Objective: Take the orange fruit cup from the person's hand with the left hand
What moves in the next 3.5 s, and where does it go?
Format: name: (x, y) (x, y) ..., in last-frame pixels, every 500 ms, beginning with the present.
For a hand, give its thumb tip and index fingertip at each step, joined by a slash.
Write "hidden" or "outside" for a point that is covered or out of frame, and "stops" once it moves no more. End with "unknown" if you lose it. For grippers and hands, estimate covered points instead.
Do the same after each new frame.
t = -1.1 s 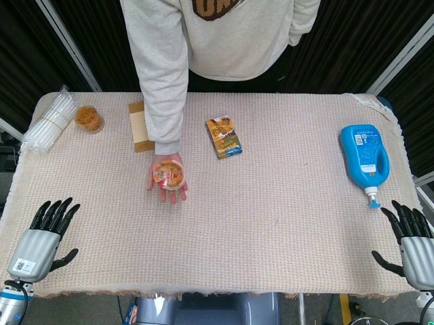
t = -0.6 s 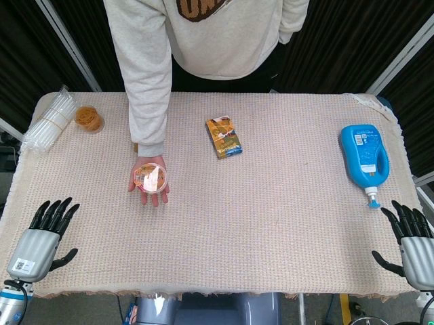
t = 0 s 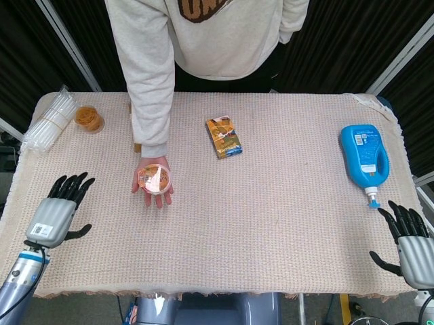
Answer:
orange fruit cup: (155, 179) (156, 177) (156, 176) (158, 177) (164, 178) (144, 195) (120, 221) (127, 224)
left robot hand: (90, 225)/(94, 179) (121, 202)/(130, 158) (153, 194)/(162, 154) (161, 194)/(168, 159) (167, 195)/(175, 159) (146, 212)/(155, 176) (122, 238)/(133, 204) (126, 240)/(138, 209)
person's hand: (134, 192)/(148, 206) (134, 190)/(150, 203) (135, 189)/(150, 202) (138, 190)/(152, 203) (140, 190)/(155, 204) (140, 187)/(157, 203) (139, 185)/(156, 201) (138, 183)/(156, 200)

